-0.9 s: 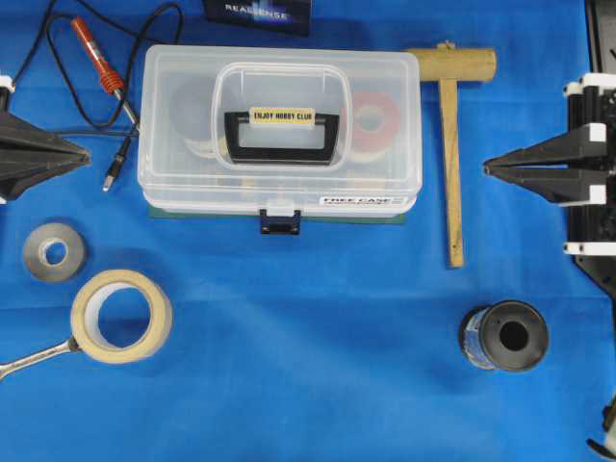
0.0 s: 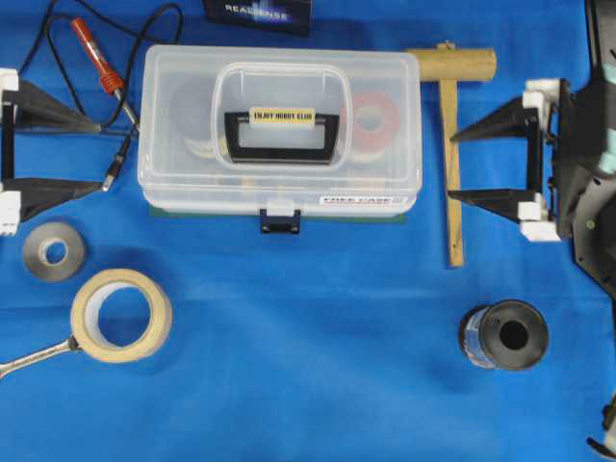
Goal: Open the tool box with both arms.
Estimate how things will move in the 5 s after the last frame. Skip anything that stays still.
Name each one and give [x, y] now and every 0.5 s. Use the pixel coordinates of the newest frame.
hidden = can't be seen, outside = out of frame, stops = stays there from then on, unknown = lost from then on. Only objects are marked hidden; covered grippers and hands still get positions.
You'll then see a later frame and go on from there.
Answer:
translucent tool box lid: [280, 123] [280, 123] [280, 123] [280, 121] [281, 114] [282, 101] [283, 83] [283, 45] [283, 22] [284, 19] [285, 15]
robot's left gripper: [86, 152] [111, 143] [133, 135] [135, 128] [131, 108] [124, 86] [115, 51] outside outside outside outside
robot's right gripper: [466, 167] [449, 150] [432, 142] [431, 141] [433, 131] [445, 99] [453, 68] [459, 21] outside outside outside

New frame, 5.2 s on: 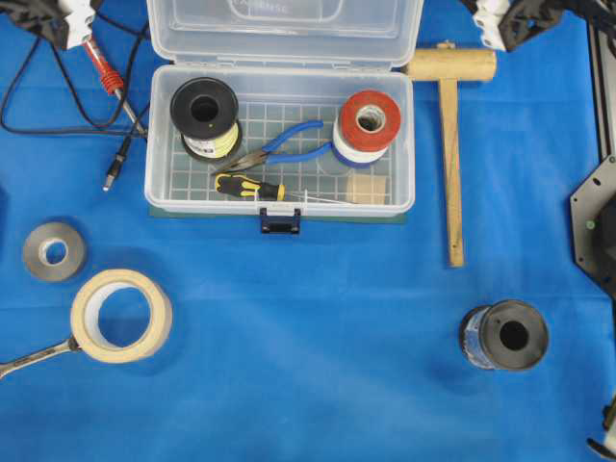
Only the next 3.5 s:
robot's left gripper: outside outside [101, 50] [100, 170] [76, 178] [70, 186] stops
robot's right gripper: outside outside [459, 69] [443, 185] [487, 188] [498, 195] stops

